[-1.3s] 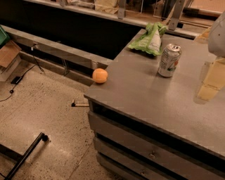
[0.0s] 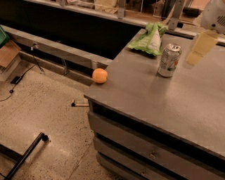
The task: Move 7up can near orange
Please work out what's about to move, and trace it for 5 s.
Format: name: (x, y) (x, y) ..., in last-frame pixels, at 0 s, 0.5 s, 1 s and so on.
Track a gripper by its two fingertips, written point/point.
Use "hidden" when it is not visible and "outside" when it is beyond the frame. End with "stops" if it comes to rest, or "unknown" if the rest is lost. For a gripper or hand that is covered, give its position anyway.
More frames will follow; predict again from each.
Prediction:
silver 7up can: (169, 60) (169, 60) (169, 60) (168, 60) (165, 58) (162, 57) (157, 59) (151, 62) (144, 67) (136, 67) (131, 67)
robot gripper with yellow fingers: (187, 67)/(162, 26) (180, 67)/(163, 37) (173, 67)/(164, 48) (168, 67)/(163, 54) (164, 65)/(160, 53) (161, 64)/(157, 52) (155, 66)/(152, 54) (149, 71)/(145, 59) (142, 76)/(139, 63) (134, 75)/(131, 62) (129, 75)/(126, 62)

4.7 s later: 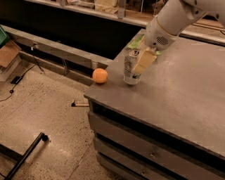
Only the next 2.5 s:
silver 7up can: (133, 67) (130, 67) (127, 67) (124, 67) stops
robot gripper with yellow fingers: (132, 75)/(128, 62) (128, 75)/(125, 62) (125, 75)/(122, 62) (122, 75)/(119, 62) (122, 76)/(117, 61) (123, 77)/(116, 59)

